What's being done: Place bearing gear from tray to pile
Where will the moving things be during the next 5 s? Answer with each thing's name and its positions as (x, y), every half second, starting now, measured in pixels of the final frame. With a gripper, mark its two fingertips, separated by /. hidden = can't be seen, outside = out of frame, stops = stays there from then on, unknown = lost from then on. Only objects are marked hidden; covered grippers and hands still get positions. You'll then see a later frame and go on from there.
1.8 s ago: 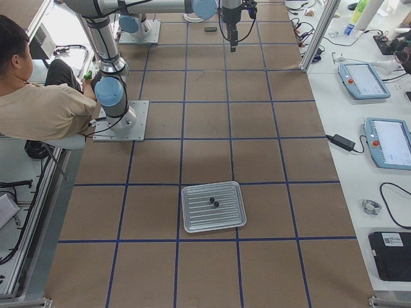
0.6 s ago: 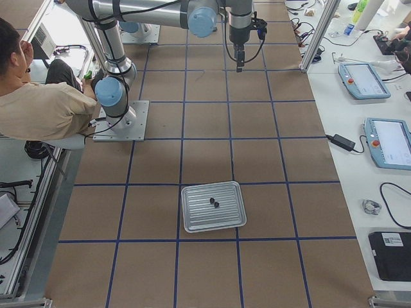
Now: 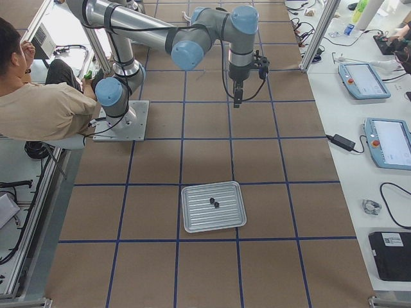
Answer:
small black bearing gear: (212, 200) (212, 200) (212, 200) hidden hidden hidden hidden hidden (210, 189) (214, 146) (219, 94)
robot's right gripper: (236, 90)/(237, 106) (227, 133)/(226, 152) (221, 171)/(219, 191) (216, 187)/(213, 206) (214, 191)/(211, 207) (213, 194)/(210, 206) (212, 196)/(210, 203) (210, 197)/(210, 202) (211, 180)/(210, 185) (218, 133)/(217, 137) (219, 88)/(218, 92)

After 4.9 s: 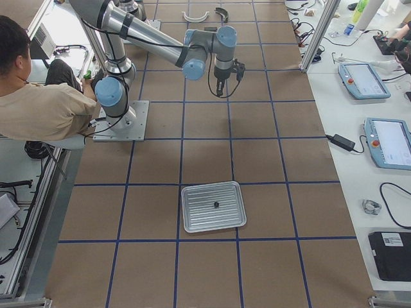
small black bearing gear: (220, 95) (215, 83) (210, 72) (207, 63) hidden hidden hidden (207, 63) (207, 64) (208, 63) (209, 59)
robot's left gripper: outside outside outside outside outside/(216, 4) (211, 26)/(211, 35) (207, 48)/(205, 56) (208, 55)/(206, 64) (209, 58)/(207, 66) (208, 62)/(207, 65) (210, 58)/(210, 61)
robot's right gripper: (220, 92)/(219, 96) (213, 70)/(213, 73) (207, 59)/(206, 62) (209, 54)/(207, 62) (224, 64)/(224, 76) (231, 84)/(234, 95) (231, 114)/(236, 128) (223, 147)/(229, 164) (223, 172)/(231, 189) (221, 187)/(228, 205) (217, 195)/(222, 208)

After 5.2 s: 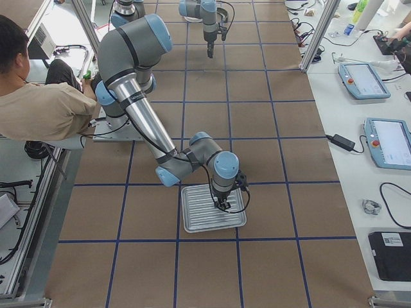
small black bearing gear: (210, 57) (212, 39) (214, 22) hidden hidden hidden hidden hidden hidden hidden hidden
small black bearing gear: (216, 205) hidden hidden hidden (231, 151) (226, 123) (221, 92) (216, 64) (211, 62) (210, 65) (210, 65)
robot's left gripper: (212, 53)/(211, 56) (213, 34)/(213, 37) (213, 22)/(213, 24) (210, 20)/(210, 22) (209, 22)/(208, 24) (209, 22)/(209, 25) (214, 17)/(212, 23) (220, 9)/(218, 15) (223, 0)/(222, 7) outside outside
robot's right gripper: (216, 197)/(221, 208) (214, 199)/(218, 210) (213, 202)/(215, 207) (213, 194)/(214, 199) (226, 155)/(228, 160) (231, 107)/(232, 110) (221, 72)/(221, 75) (215, 62)/(215, 65) (210, 61)/(210, 63) (211, 58)/(210, 66) (222, 61)/(220, 72)

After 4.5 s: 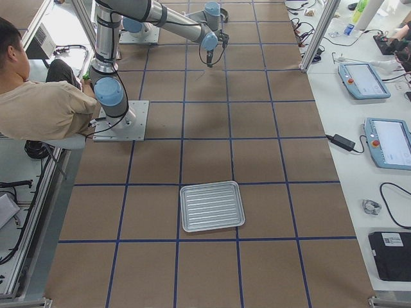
small black bearing gear: (210, 65) (210, 65) (210, 65) (210, 65) (210, 65) (210, 65) (210, 66) (211, 66) (212, 64) (213, 57) (214, 49)
robot's left gripper: outside outside outside/(210, 7) (214, 23)/(213, 32) (211, 49)/(210, 59) (209, 57)/(208, 66) (210, 60)/(209, 68) (211, 62)/(211, 70) (211, 64)/(211, 69) (213, 62)/(213, 65) (215, 49)/(214, 51)
robot's right gripper: (211, 58)/(210, 67) (222, 62)/(221, 72) (226, 52)/(226, 63) (229, 36)/(231, 47) (217, 34)/(222, 45) (212, 37)/(216, 49) (215, 39)/(216, 52) (212, 39)/(214, 52) (212, 39)/(214, 52) (214, 41)/(217, 54) (220, 42)/(224, 55)

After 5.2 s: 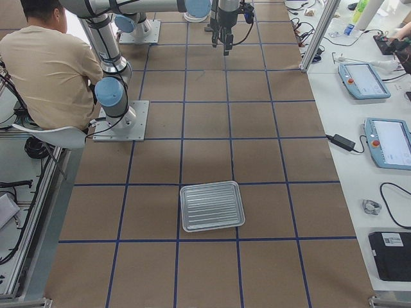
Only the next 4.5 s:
robot's left gripper: (216, 40)/(215, 42) (219, 23)/(218, 25) (219, 21)/(218, 23) (218, 23)/(217, 25) (219, 22)/(217, 25) (222, 15)/(219, 22) (224, 4)/(222, 10) outside outside outside

